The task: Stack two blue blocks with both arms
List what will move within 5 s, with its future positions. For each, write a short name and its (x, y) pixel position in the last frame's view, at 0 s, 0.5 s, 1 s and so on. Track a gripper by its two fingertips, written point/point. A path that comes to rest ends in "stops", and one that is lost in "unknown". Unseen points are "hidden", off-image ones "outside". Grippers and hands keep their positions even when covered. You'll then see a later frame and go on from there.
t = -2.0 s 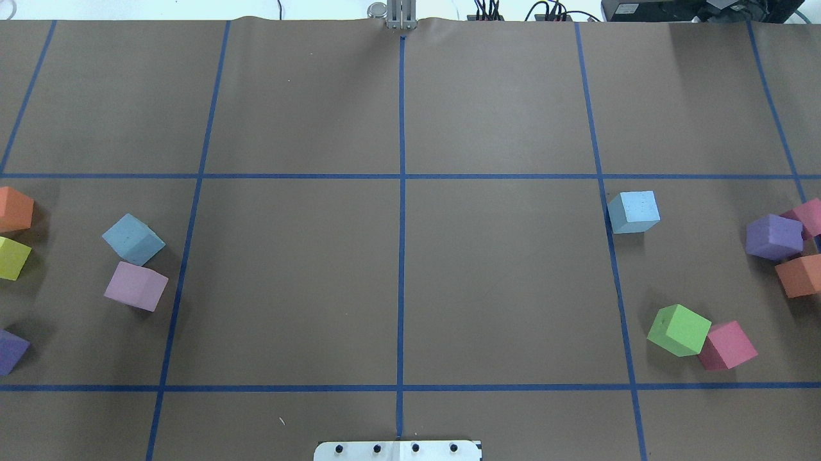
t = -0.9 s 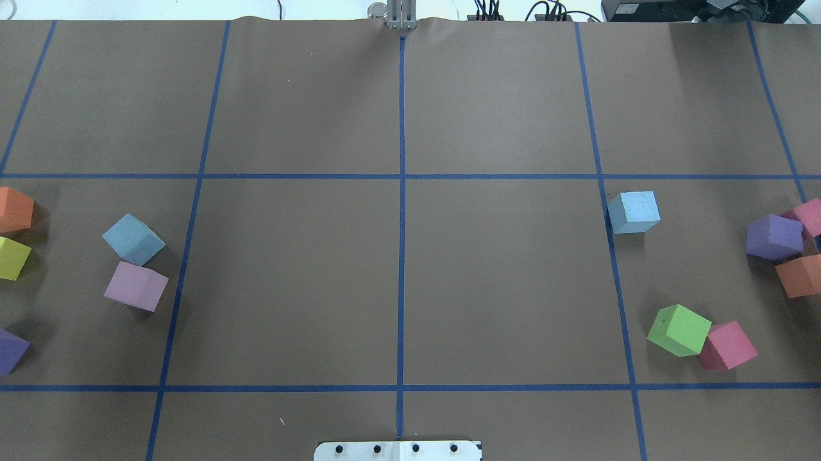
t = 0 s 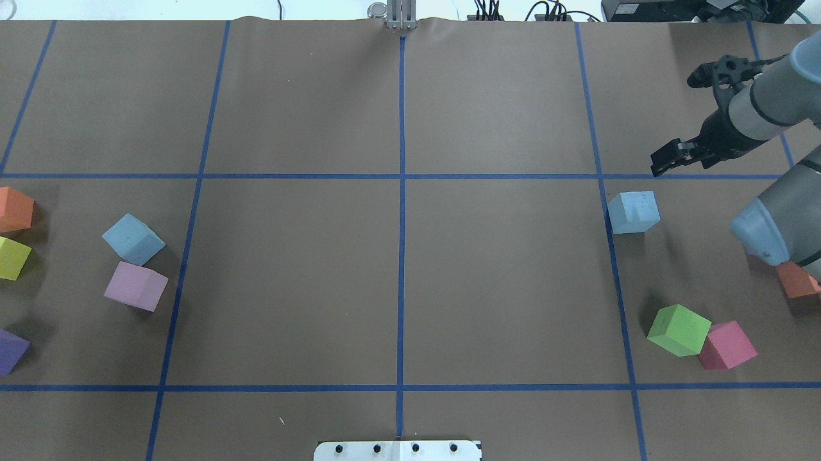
light blue block: (634, 213) (634, 213) (634, 213) (636, 213) (641, 213) (567, 206) (502, 207) (463, 224) (423, 241) (399, 251) (400, 250)
robot's right gripper: (654, 172)/(700, 164) (624, 199)/(670, 195) (615, 210)/(660, 205) (617, 218)/(660, 211) (614, 218)/(642, 213) (550, 193)/(578, 188) (469, 214)/(499, 213) (397, 244)/(428, 245) (386, 258)/(417, 259) (385, 257)/(414, 258) (369, 247)/(416, 247)

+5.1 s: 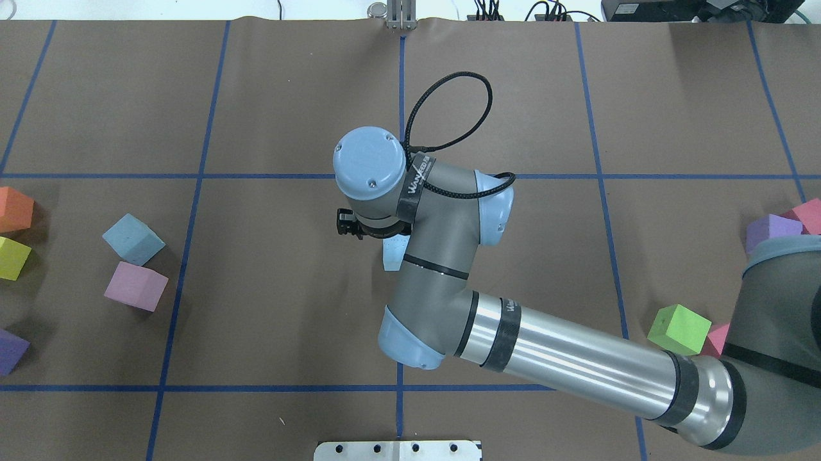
robot's left gripper: outside outside outside outside outside/(40, 131) (68, 161)/(100, 188) (99, 196)/(126, 224) (107, 209)/(133, 236) (113, 223)/(140, 249) (116, 228)/(144, 254) (118, 231)/(146, 257)
robot's right gripper: (364, 237)/(414, 237) (416, 146)/(468, 146) (549, 77)/(601, 71) (685, 69)/(735, 59) outside outside outside stops

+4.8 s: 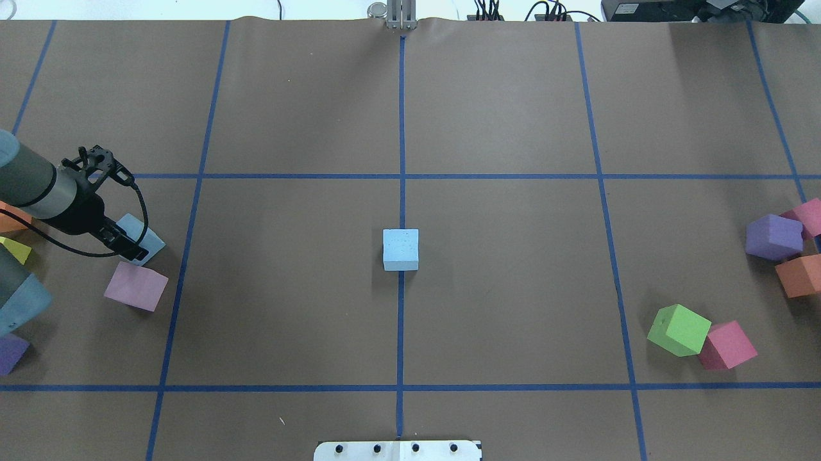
light blue block: (133, 239) (132, 239) (167, 214) (220, 176) (295, 163) (369, 211) (394, 235) stops
robot's left gripper: (117, 230)/(145, 256) (122, 233)/(146, 256) (137, 226)/(154, 243) (202, 183)/(223, 197) (282, 166)/(311, 174) (357, 213)/(391, 216) (380, 246)/(412, 248) (386, 247)/(418, 249) (386, 248)/(417, 249) (379, 246)/(421, 248) (373, 229)/(424, 233)

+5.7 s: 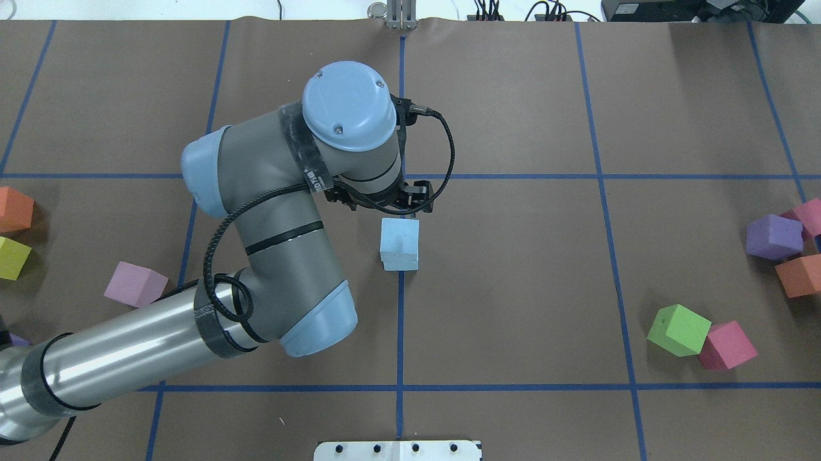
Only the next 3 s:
robot's left gripper: (335, 203)/(390, 211) (228, 159)/(280, 175) (14, 145)/(65, 153) outside outside stops

